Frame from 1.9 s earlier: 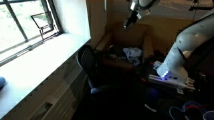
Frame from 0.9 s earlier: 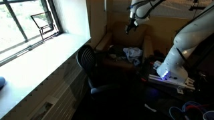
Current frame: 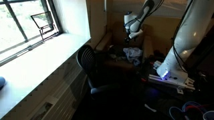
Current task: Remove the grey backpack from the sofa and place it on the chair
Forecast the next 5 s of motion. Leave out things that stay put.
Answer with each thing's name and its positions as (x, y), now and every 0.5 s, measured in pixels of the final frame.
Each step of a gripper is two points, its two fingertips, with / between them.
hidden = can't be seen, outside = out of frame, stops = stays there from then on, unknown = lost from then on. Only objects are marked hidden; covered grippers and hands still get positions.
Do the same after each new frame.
grey backpack: (121, 52) (121, 52) (121, 52) (121, 52) (121, 52) (121, 52) (121, 52) (121, 52) (121, 51) (120, 49) (120, 43)
gripper: (134, 41)/(128, 45) (123, 41)/(117, 44) (123, 43)/(117, 45) (124, 45)/(120, 48) (121, 46)/(116, 49) (121, 47)/(117, 50) (120, 49)/(117, 52) (120, 49)/(117, 52) (119, 51)/(118, 52) (117, 45)/(117, 45) (117, 33)/(116, 33)

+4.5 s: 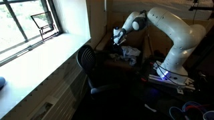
grey backpack: (120, 49) (120, 44) (120, 38) (120, 31) (123, 19) (124, 17) (118, 25) (116, 37) (108, 56) (102, 63) (99, 65)
light blue cloth: (131, 54) (130, 56) (130, 58) (130, 60) stops
gripper: (117, 46)/(117, 46) (116, 34)/(116, 34) (121, 25)/(120, 25) (120, 16)/(120, 16) (125, 0)/(125, 0) outside (118, 7)/(118, 7) (116, 19)/(115, 19) (108, 46)/(107, 46) (94, 49)/(94, 49) (89, 51)/(89, 52)

